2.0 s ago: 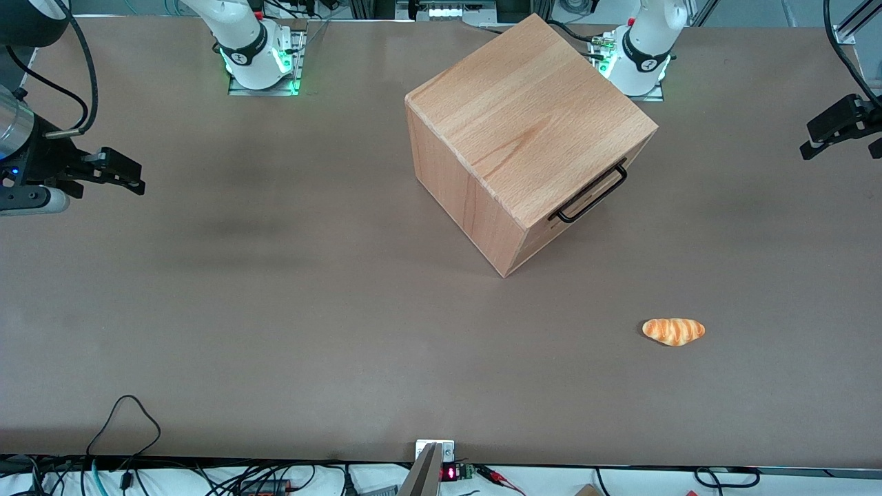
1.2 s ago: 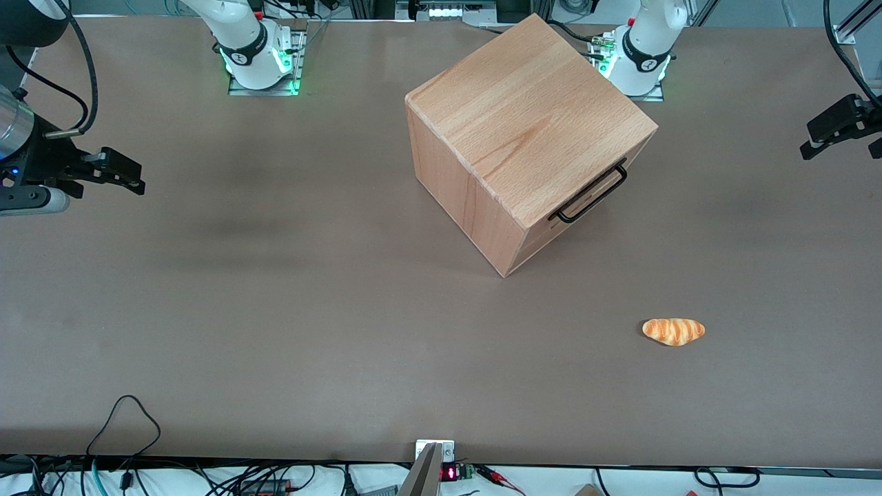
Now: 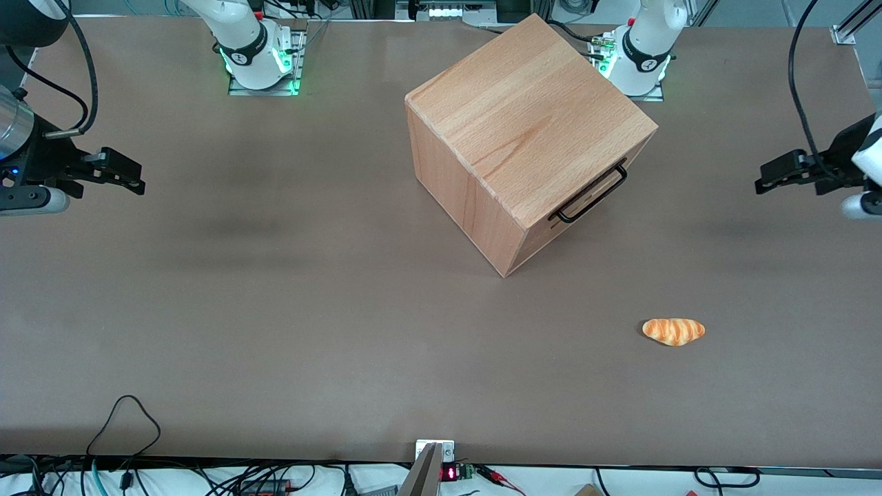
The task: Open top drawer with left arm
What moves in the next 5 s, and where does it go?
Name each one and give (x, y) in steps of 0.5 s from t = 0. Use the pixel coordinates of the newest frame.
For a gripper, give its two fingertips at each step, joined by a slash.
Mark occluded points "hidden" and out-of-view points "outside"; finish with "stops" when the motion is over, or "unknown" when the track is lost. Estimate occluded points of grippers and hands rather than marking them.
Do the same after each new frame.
wooden top drawer with black handle: (532, 146) (532, 146) (532, 146) (532, 146) (532, 146) (532, 146) (532, 146) (532, 146) (537, 151) (545, 160) (563, 178)
gripper: (762, 187)/(819, 188) (711, 202)/(763, 208) (670, 203)/(716, 225) (643, 202)/(676, 235) (625, 198)/(652, 234) (618, 194)/(641, 231) (606, 190)/(627, 228) (601, 194)/(620, 231) (601, 195)/(621, 233) (612, 205)/(633, 241) (633, 219)/(656, 254)

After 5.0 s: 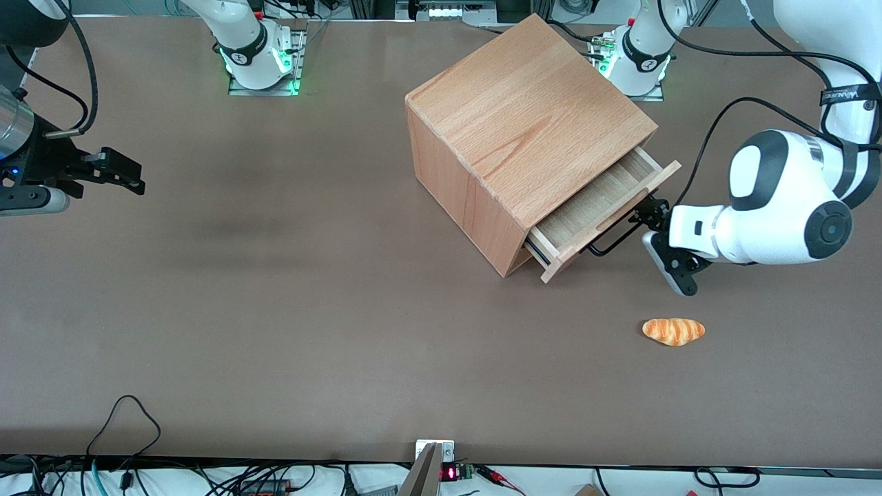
wooden top drawer with black handle: (562, 178) (571, 188) (581, 198) (587, 204) (593, 210) (599, 218) (605, 223) stops
gripper: (632, 219)/(655, 253) (639, 229)/(664, 260) (650, 239)/(676, 268) (656, 245)/(683, 273) (663, 251)/(690, 279) (672, 258)/(701, 284) (683, 263)/(714, 287) (689, 259)/(721, 282) (713, 258)/(746, 280) (759, 249)/(805, 266) (793, 222)/(849, 232)

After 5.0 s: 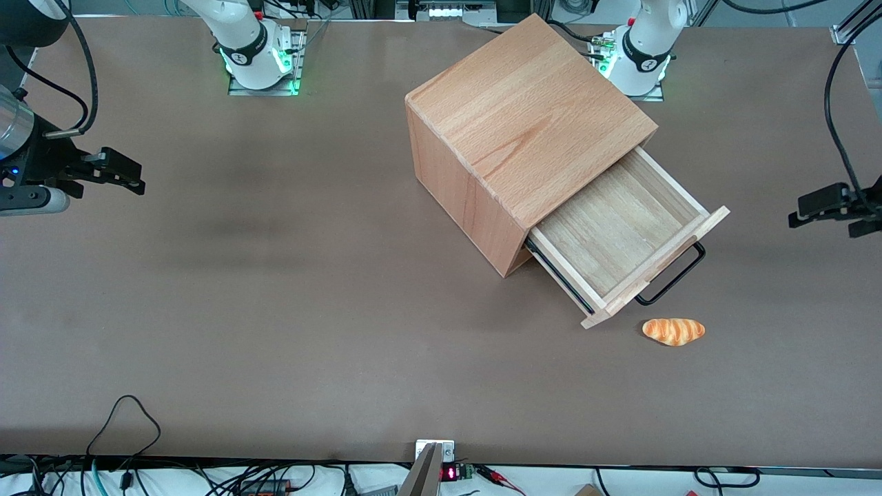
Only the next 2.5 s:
gripper: (792, 224)/(848, 233) (810, 197)/(869, 198) (794, 183)/(853, 181) (789, 170)/(848, 167) (788, 157)/(847, 155) (789, 158)/(848, 156)

